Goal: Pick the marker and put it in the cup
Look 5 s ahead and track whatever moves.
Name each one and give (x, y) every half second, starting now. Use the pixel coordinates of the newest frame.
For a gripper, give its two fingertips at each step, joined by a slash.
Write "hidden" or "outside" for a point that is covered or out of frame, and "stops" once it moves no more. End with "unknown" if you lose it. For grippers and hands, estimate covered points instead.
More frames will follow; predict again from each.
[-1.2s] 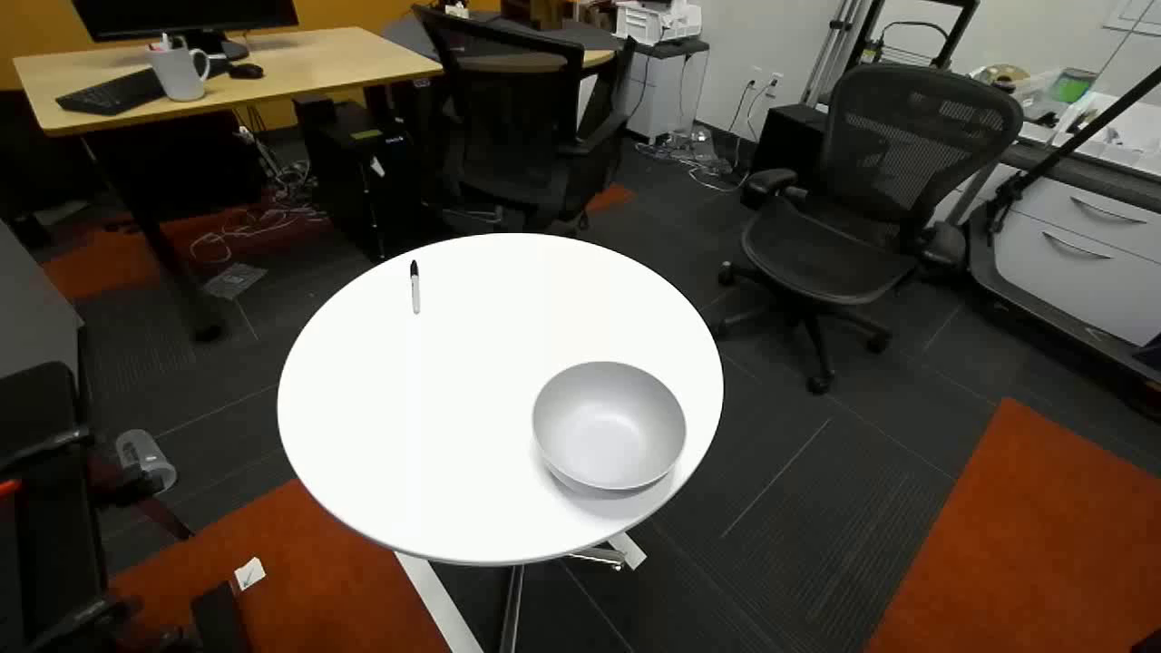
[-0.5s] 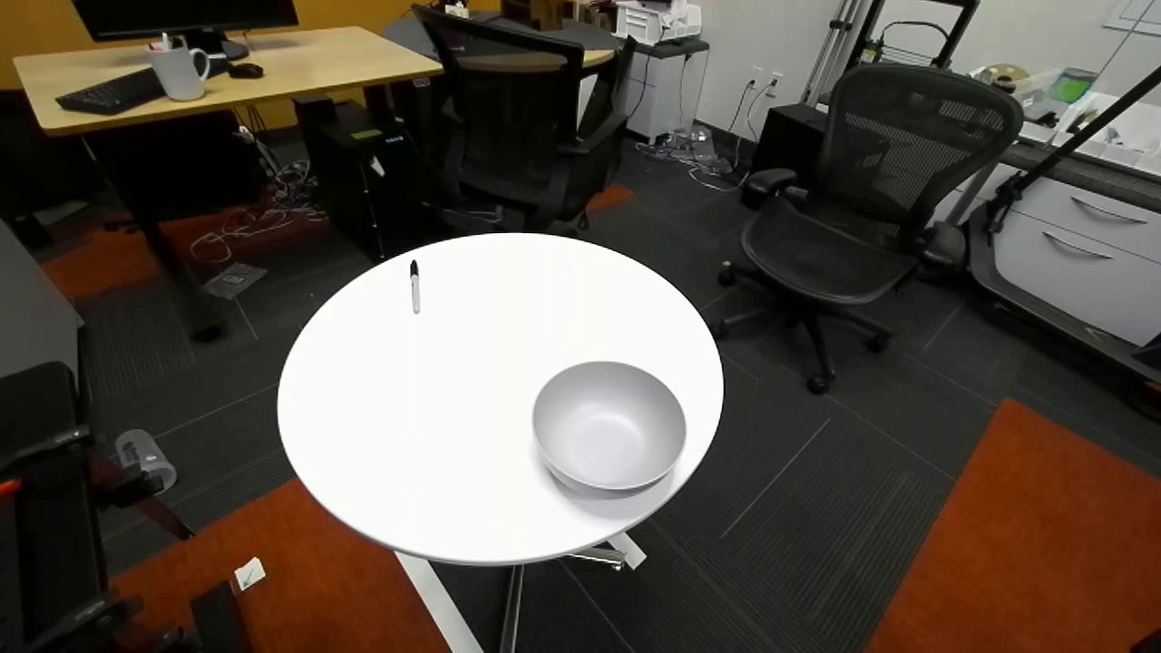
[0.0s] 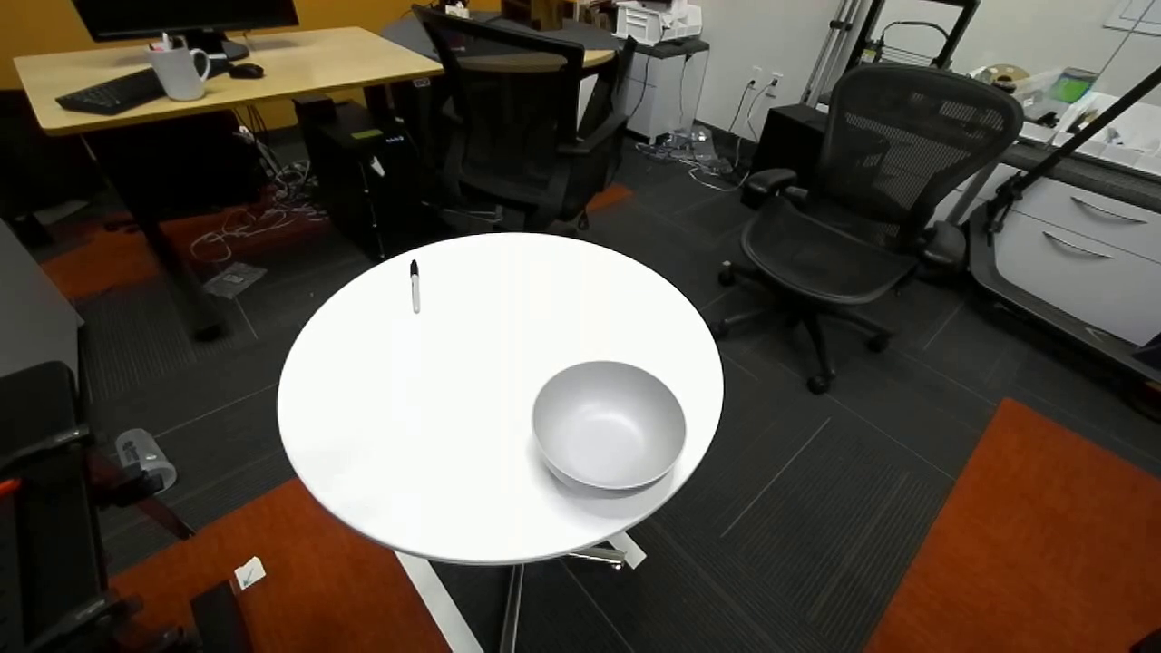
gripper: outside (449, 100)/(360, 105) (462, 145)/(392, 156) (461, 164)/(402, 179) (447, 174)/(387, 185) (456, 185)/(396, 196) (451, 213)/(391, 221) (438, 243)/(379, 249) (436, 264)/(379, 271) (433, 279)/(383, 285) (420, 283)/(403, 286)

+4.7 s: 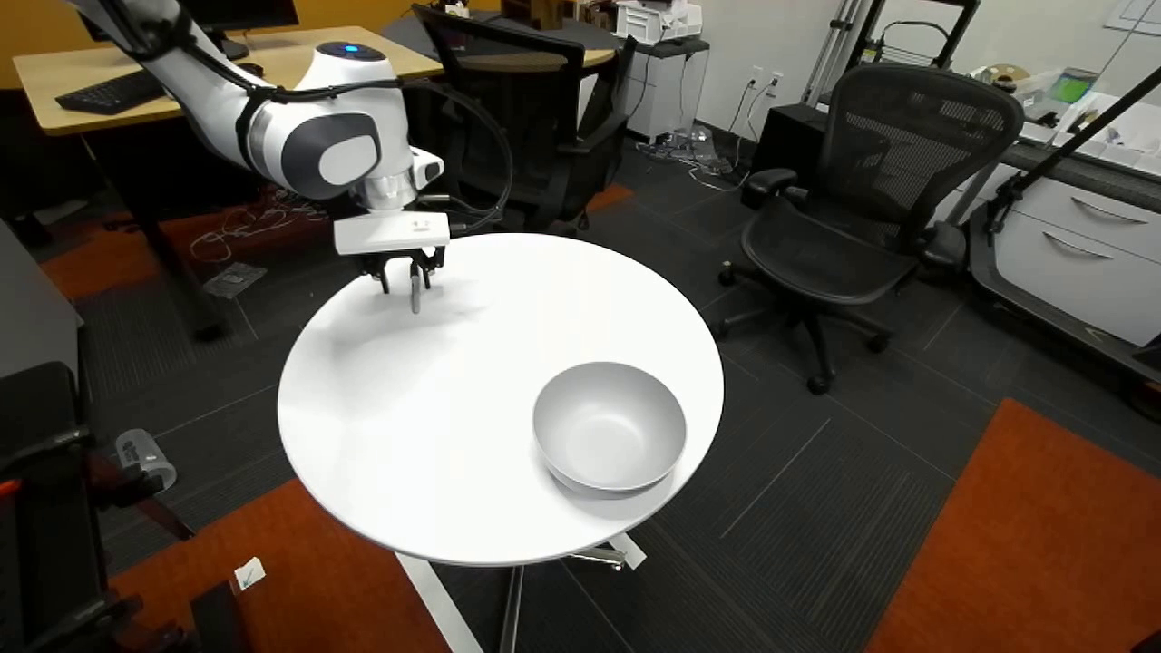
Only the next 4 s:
marker with black cap: (415, 287) (410, 285) (432, 268) (484, 255) (532, 305) (562, 364) (569, 383) (585, 408) (610, 441)
gripper: (428, 283)/(389, 287) (415, 284)/(407, 285) (438, 267)/(430, 268) (494, 247)/(484, 248) (550, 292)/(539, 291) (587, 353)/(575, 350) (596, 377)/(585, 374) (612, 385)/(578, 373) (630, 386)/(560, 362)

